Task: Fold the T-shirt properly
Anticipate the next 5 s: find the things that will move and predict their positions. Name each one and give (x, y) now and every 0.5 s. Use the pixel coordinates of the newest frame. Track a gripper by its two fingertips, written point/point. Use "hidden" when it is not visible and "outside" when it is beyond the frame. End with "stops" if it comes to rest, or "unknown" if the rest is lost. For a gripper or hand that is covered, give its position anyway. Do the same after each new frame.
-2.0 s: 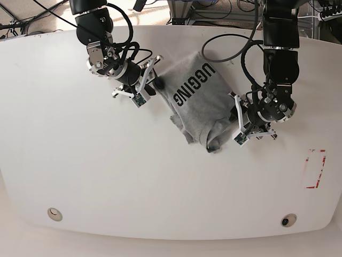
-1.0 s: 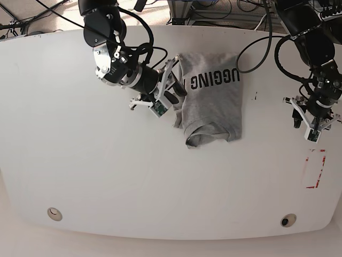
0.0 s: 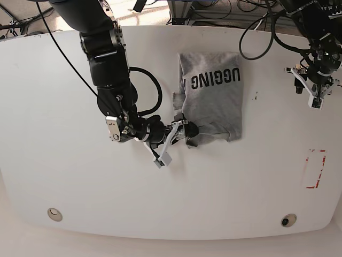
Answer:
grey T-shirt with black lettering: (209, 98) (210, 98) (209, 99) (204, 103) (197, 107) (196, 108) (196, 108) (195, 109) (195, 109) (194, 109) (197, 104)
robot's left gripper: (311, 98)/(299, 95) (308, 96)/(297, 93) (307, 96)/(296, 93) (301, 97)/(289, 94) (288, 103)/(277, 98) (261, 122)/(249, 116) (251, 120)/(239, 113) (255, 109)/(243, 103) (219, 110)/(209, 100) (206, 95)/(197, 85) (214, 89)/(205, 78)
robot's right gripper: (194, 137)/(178, 142) (199, 140)/(191, 142) (199, 141)/(198, 141) (185, 144)/(184, 144) (173, 151)/(163, 154) (165, 144)/(150, 150) (190, 116)/(184, 120) (191, 109)/(186, 112) (191, 125)/(186, 128) (180, 131)/(175, 134) (174, 144)/(168, 146)

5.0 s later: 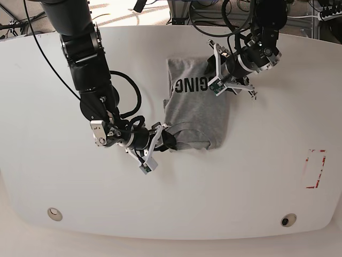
grey T-shirt with black lettering: (197, 104) (197, 104) (197, 105) (215, 107) (300, 101) (331, 102) (333, 102) stops
robot's left gripper: (214, 89)/(205, 78) (201, 124)/(189, 116) (204, 127)/(191, 126) (234, 121)/(222, 118) (315, 116)/(304, 113) outside/(336, 125) outside/(334, 129) (329, 86)/(319, 82) (341, 92)/(331, 88) (289, 115)/(278, 110) (280, 87)/(268, 83)
robot's right gripper: (174, 144)/(168, 146) (153, 159)/(147, 161) (129, 155)/(123, 156) (129, 148)/(123, 149) (127, 146)/(121, 146) (131, 137)/(125, 138) (133, 139)/(127, 140) (132, 131)/(127, 132) (135, 120)/(129, 122) (119, 114)/(112, 115) (104, 85)/(96, 86)

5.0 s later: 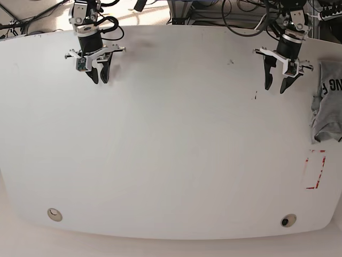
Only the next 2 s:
robot's left gripper: (280, 87)/(268, 83) (265, 22)/(253, 19) (244, 5)/(235, 4) (252, 0)/outside (246, 1)/outside
robot's right gripper: (104, 85)/(96, 86) (107, 26)/(100, 27) outside outside outside

